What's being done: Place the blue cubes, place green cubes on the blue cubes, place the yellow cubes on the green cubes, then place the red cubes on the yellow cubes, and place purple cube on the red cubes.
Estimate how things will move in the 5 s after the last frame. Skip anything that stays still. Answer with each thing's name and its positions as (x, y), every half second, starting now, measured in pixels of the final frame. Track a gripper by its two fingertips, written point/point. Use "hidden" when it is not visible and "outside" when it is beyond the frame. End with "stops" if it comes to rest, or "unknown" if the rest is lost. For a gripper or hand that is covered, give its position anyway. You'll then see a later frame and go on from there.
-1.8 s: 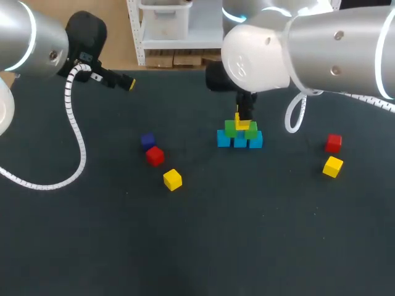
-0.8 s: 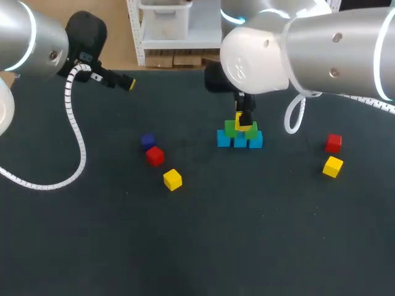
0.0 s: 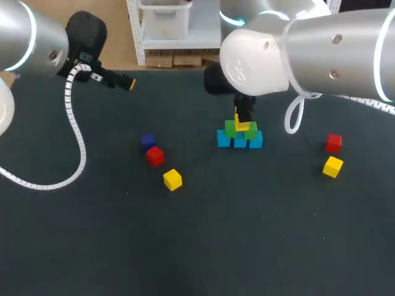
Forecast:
robot's right gripper: (244, 126)/(241, 117) (245, 133)/(239, 112) (253, 122)/(251, 96) (273, 122)/(275, 95) (291, 131)/(296, 103) (304, 148)/(311, 120) (321, 169)/(329, 141) (333, 183)/(342, 156) (333, 177)/(338, 162) (331, 179)/(338, 155) (334, 185)/(344, 159)

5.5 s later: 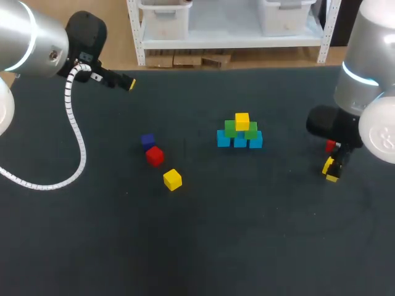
yellow cube: (332, 167) (328, 159) (308, 136) (288, 120) (270, 118) (262, 120) (258, 119) stops
robot's right gripper: (332, 179)/(338, 163) (331, 164)/(332, 154) (319, 135)/(319, 124) (289, 125)/(288, 115) (273, 122)/(271, 112) (265, 125)/(264, 116) (261, 124)/(259, 114) stops

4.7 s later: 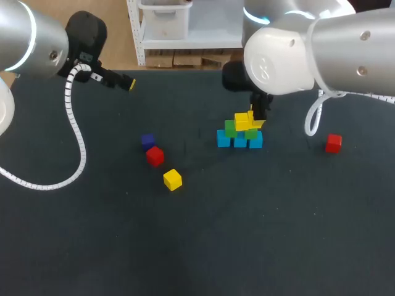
robot's left gripper: (100, 67)/(130, 84) (100, 67)/(130, 84) (100, 67)/(130, 84) (100, 67)/(130, 84) (100, 67)/(130, 84) (100, 67)/(130, 84) (100, 67)/(130, 84) (100, 67)/(130, 84) (103, 67)/(132, 86) (111, 89)/(138, 116) (132, 127)/(155, 154)
robot's right gripper: (258, 124)/(256, 115) (259, 126)/(257, 115) (260, 130)/(256, 105) (280, 122)/(281, 96) (298, 120)/(302, 93) (310, 112)/(320, 84) (316, 103)/(329, 77) (315, 100)/(328, 74) stops

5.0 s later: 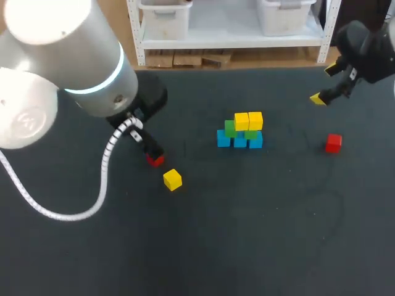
yellow cube: (173, 179) (173, 179) (173, 179) (173, 171) (173, 151) (182, 131) (201, 119) (215, 116) (223, 118) (226, 119) (228, 118)
robot's left gripper: (132, 127)/(155, 154) (157, 157)/(175, 183) (161, 166)/(179, 188) (168, 172)/(175, 181) (174, 155)/(177, 165) (177, 121)/(178, 131) (205, 112)/(205, 121) (217, 112)/(218, 120) (226, 115)/(226, 122) (228, 115)/(229, 123) (229, 114)/(230, 122)

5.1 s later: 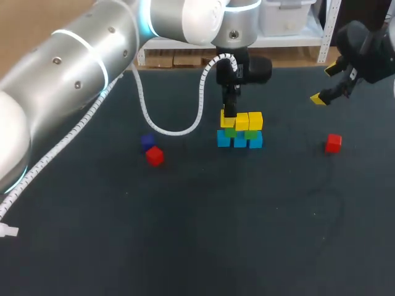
robot's left gripper: (230, 115)/(230, 122) (229, 116)/(229, 123) (229, 115)/(230, 126) (228, 107)/(231, 128) (214, 86)/(221, 107) (182, 94)/(192, 115) (153, 114)/(169, 136) (145, 138)/(162, 161) (145, 148)/(163, 170) (149, 151)/(163, 169) (152, 153)/(158, 161)

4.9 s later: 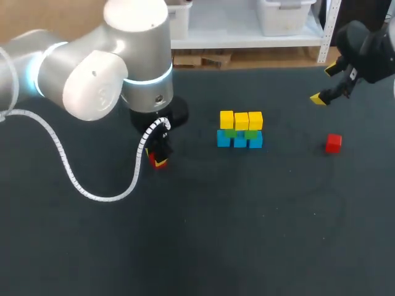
red cube: (158, 159) (162, 132) (179, 110) (210, 103) (225, 106) (232, 110) stops
robot's left gripper: (152, 155)/(158, 163) (159, 127)/(162, 136) (174, 102)/(176, 112) (207, 94)/(208, 104) (223, 98)/(224, 108) (231, 105)/(231, 114) (234, 104)/(234, 113) (234, 102)/(234, 111) (233, 101)/(233, 109) (232, 103)/(232, 111) (233, 99)/(233, 115)

